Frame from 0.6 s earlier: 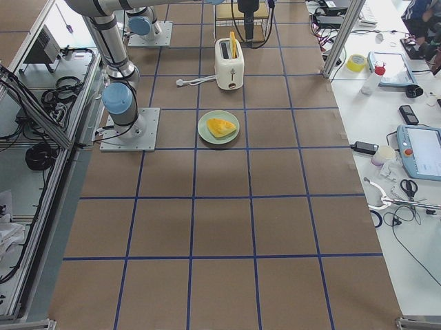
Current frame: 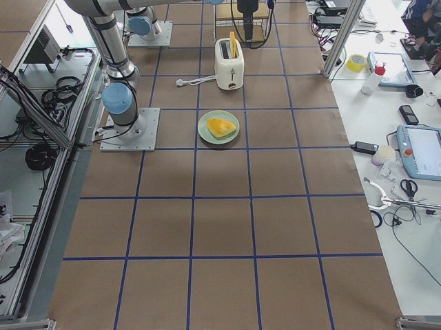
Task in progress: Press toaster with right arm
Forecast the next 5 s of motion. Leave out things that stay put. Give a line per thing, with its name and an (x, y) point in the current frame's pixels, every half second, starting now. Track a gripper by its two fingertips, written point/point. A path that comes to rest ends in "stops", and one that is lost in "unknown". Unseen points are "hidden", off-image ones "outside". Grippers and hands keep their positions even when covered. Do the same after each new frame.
robot's right gripper: (249, 35)/(248, 48) (248, 35)/(248, 48) (248, 36)/(248, 48) (247, 36)/(247, 48) (242, 44)/(242, 46) (239, 55)/(239, 55) (236, 61)/(236, 61) (237, 70)/(237, 70) (237, 68)/(237, 68) (234, 70)/(234, 70) (233, 72)/(233, 72)

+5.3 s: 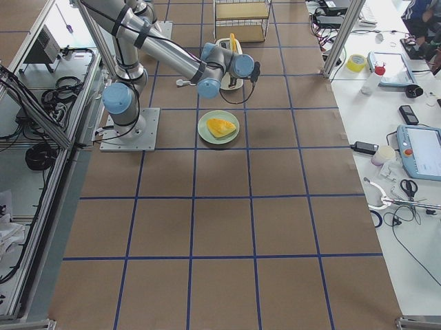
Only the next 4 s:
robot's right gripper: (234, 73)/(234, 73) (235, 75)/(235, 75) (234, 78)/(234, 78) (235, 79)/(235, 79) (240, 71)/(240, 71) (243, 55)/(243, 55) (246, 53)/(246, 54) (251, 47)/(249, 57) (254, 44)/(252, 57)

